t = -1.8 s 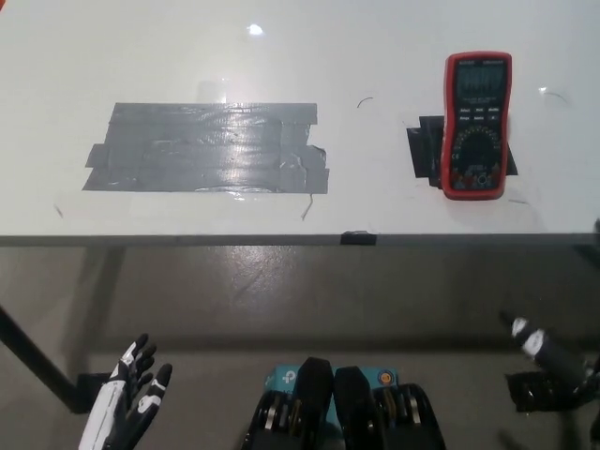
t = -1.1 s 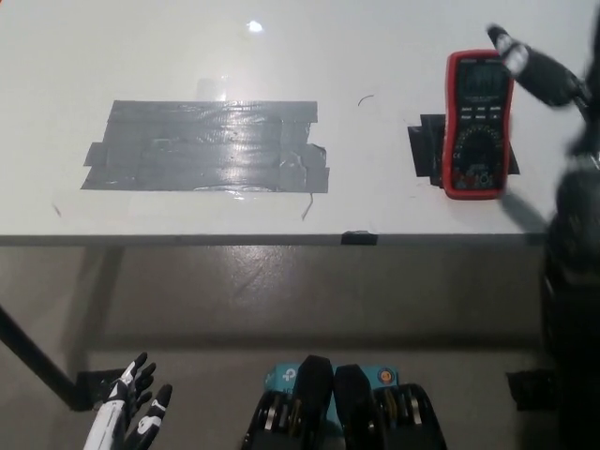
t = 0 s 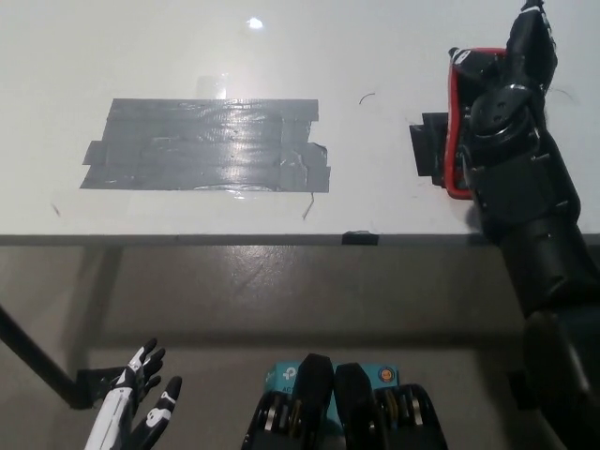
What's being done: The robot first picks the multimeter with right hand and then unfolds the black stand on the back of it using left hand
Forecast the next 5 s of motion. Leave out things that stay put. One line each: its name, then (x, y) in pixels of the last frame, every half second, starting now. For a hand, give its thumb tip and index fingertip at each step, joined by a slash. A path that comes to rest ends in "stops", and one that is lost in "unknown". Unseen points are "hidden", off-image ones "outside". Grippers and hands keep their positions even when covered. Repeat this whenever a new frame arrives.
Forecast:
red multimeter: (477, 126) (477, 126) (477, 126) (477, 126) (480, 125) (488, 121) (490, 124) (485, 128) (489, 136) (481, 163) (456, 194)
left robot hand: (178, 378)/(154, 340) (178, 372)/(156, 335) (178, 366)/(156, 328) (174, 361)/(153, 323) (172, 349)/(152, 310) (170, 334)/(152, 296) (168, 332)/(151, 296) (167, 333)/(151, 297) (175, 331)/(154, 292) (202, 260)/(189, 193) (247, 164)/(253, 54)
right robot hand: (453, 51)/(536, 0) (451, 49)/(523, 17) (438, 67)/(511, 35) (440, 65)/(511, 38) (445, 64)/(518, 46) (467, 58)/(533, 54) (495, 56)/(548, 82) (519, 63)/(546, 112) (548, 81)/(534, 112) (548, 109)/(506, 115) (530, 127)/(463, 118)

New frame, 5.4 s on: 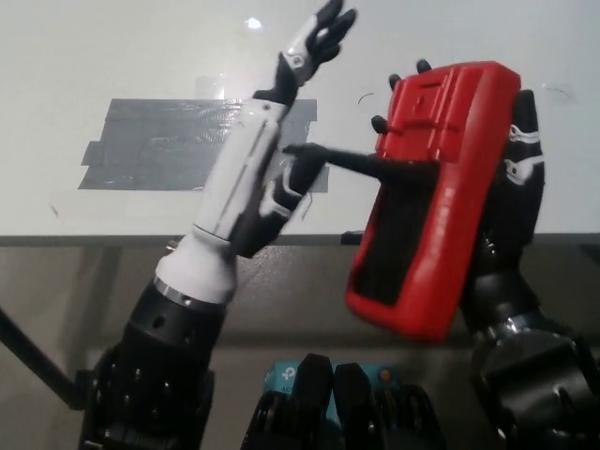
red multimeter: (437, 199) (453, 220) (466, 210) (473, 206) (484, 200) (491, 192) (496, 189) (499, 194) (509, 190) (518, 179) (528, 157)
left robot hand: (316, 149)/(337, 2) (339, 244)/(374, 2) (180, 417)/(298, 0) (220, 409)/(326, 7) (280, 396)/(361, 32) (287, 433)/(368, 65) (314, 430)/(380, 73) (354, 396)/(390, 64) (344, 430)/(405, 81) (335, 448)/(398, 112) (336, 448)/(401, 151)
right robot hand: (526, 94)/(423, 64) (563, 101)/(416, 45) (577, 92)/(432, 41) (586, 86)/(440, 34) (598, 80)/(452, 24) (598, 76)/(465, 16) (598, 73)/(476, 10) (598, 76)/(481, 9) (598, 74)/(494, 6) (598, 65)/(503, 0) (598, 43)/(515, 0)

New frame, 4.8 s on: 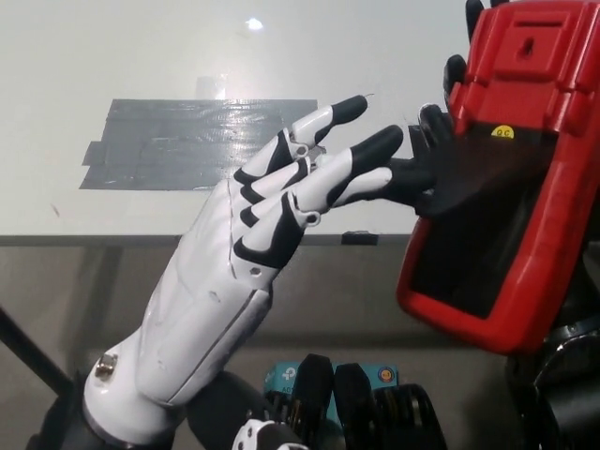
red multimeter: (517, 172) (544, 136) (551, 114) (564, 80) (538, 95) (508, 156) (505, 144) (499, 106) (463, 114) (452, 119) (446, 118)
left robot hand: (328, 448)/(398, 131) (347, 448)/(405, 180) (380, 448)/(421, 217) (375, 448)/(363, 208) (332, 448)/(315, 246) (320, 448)/(303, 263) (319, 448)/(302, 272) (319, 448)/(303, 277) (320, 448)/(304, 279) (319, 448)/(304, 281) (315, 448)/(301, 283)
right robot hand: (598, 56)/(500, 0) (598, 23)/(539, 0) (598, 5)/(553, 0) (598, 0)/(577, 0) (598, 37)/(561, 31) (539, 93)/(553, 124) (496, 77)/(545, 91) (463, 48)/(526, 28) (441, 107)/(489, 58) (430, 141)/(469, 83) (404, 141)/(441, 73)

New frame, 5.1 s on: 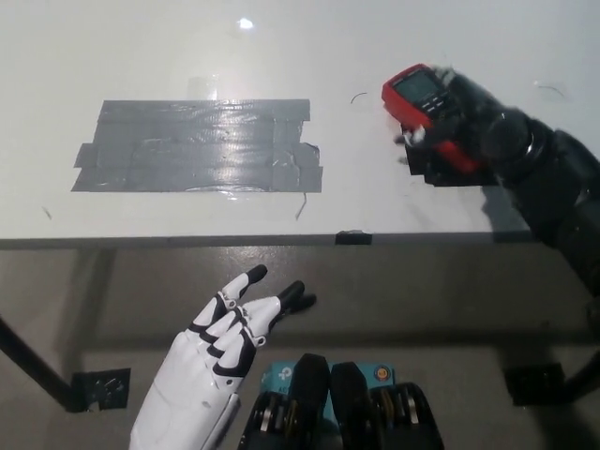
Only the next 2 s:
left robot hand: (314, 448)/(300, 284) (311, 432)/(287, 260) (296, 387)/(267, 222) (237, 301)/(227, 200) (178, 295)/(180, 230)
right robot hand: (397, 140)/(435, 69) (375, 95)/(407, 6) (383, 133)/(418, 27) (387, 283)/(416, 151) (412, 337)/(466, 221)

